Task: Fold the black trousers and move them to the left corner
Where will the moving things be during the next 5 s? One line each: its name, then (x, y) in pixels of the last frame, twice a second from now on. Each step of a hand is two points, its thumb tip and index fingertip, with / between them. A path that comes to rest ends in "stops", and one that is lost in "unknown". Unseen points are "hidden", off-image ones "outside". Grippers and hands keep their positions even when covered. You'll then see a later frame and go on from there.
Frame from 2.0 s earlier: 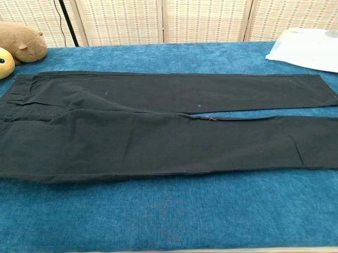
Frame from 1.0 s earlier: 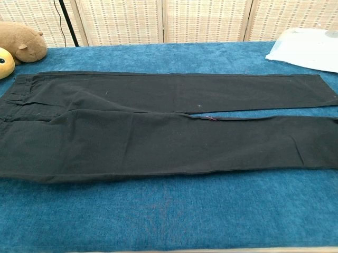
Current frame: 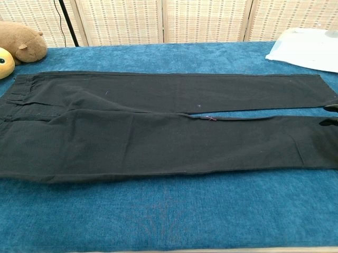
black trousers: (160, 123) (160, 123) (160, 123) (159, 123) (159, 123) (158, 123) (158, 123) (157, 122) (158, 122) (159, 118) (159, 110)
right robot hand: (337, 160)/(320, 124) (337, 162)/(322, 127) (337, 162)/(326, 129) (337, 154)/(332, 135) outside outside outside outside outside outside (316, 99)/(312, 93)

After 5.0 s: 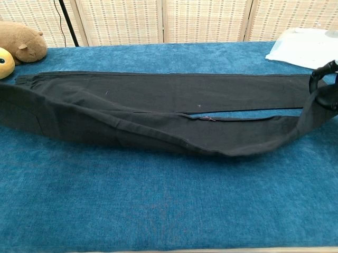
black trousers: (159, 110) (152, 96) (148, 91) (143, 84) (142, 81) (142, 82) (138, 85) (141, 90) (153, 98) stops
left robot hand: outside outside (4, 51)/(3, 42) (3, 34)/(0, 24) (4, 32)/(1, 24) (7, 33)/(4, 26) (8, 38)/(5, 31) (17, 47)/(16, 38) (24, 68)/(34, 42) (25, 80)/(39, 34) (4, 95)/(14, 56)
right robot hand: (316, 99)/(312, 93) (309, 86)/(309, 79) (300, 76)/(301, 70) (295, 67)/(295, 62) (297, 67)/(297, 61) (294, 67)/(295, 62) (303, 78)/(298, 38) (310, 73)/(305, 28) (317, 69)/(313, 21) (324, 71)/(319, 21) outside

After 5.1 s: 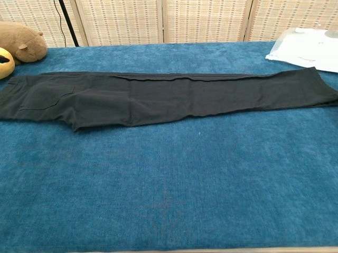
black trousers: (153, 98) (153, 98) (153, 98) (153, 98) (153, 98) (153, 98) (153, 98) (153, 98) (153, 98) (150, 98) (139, 96)
left robot hand: (0, 98)/(9, 61) (0, 102)/(10, 67) (0, 106)/(15, 74) (0, 105)/(14, 75) (0, 102)/(15, 75) (0, 101)/(15, 80) (2, 99)/(18, 81) (5, 98)/(20, 87) (6, 95)/(15, 92) (2, 89)/(9, 86) outside

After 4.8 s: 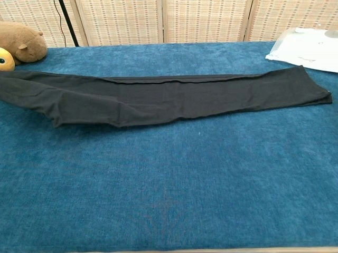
black trousers: (143, 98) (133, 93) (107, 94) (80, 89) (56, 85) (48, 84) (37, 103) (45, 106) (70, 96) (98, 96) (119, 101)
left robot hand: outside outside outside outside outside outside outside outside outside (98, 9)/(108, 0) (150, 28)/(164, 17)

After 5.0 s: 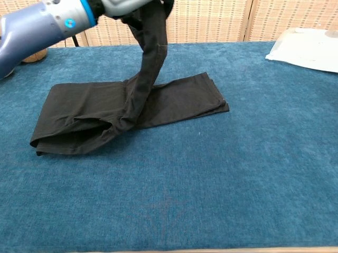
black trousers: (119, 101) (128, 104) (133, 106) (134, 108) stops
left robot hand: (150, 28)/(164, 17) (185, 36)/(199, 31) (202, 46)/(239, 12) (170, 49)/(204, 5) (115, 61)/(146, 9) (53, 95)/(83, 50) (23, 132)/(57, 100) (24, 145)/(58, 118) (34, 147)/(64, 123) (44, 144)/(74, 119) (50, 141)/(80, 117)

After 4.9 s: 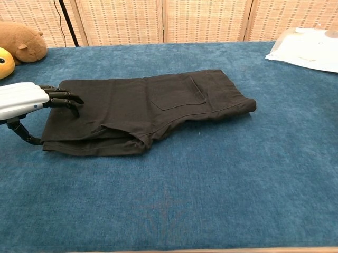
black trousers: (135, 110) (135, 110) (135, 110) (137, 109) (114, 113) (82, 118) (46, 129) (45, 131) (67, 119) (90, 113) (101, 119)
left robot hand: (50, 142)/(79, 117) (54, 134)/(81, 117) (57, 131)/(72, 122) (64, 124)/(72, 119) (33, 119)/(40, 118) (1, 116)/(8, 117) outside outside (43, 65)/(57, 57) (85, 79)/(98, 72) (127, 96)/(139, 91)

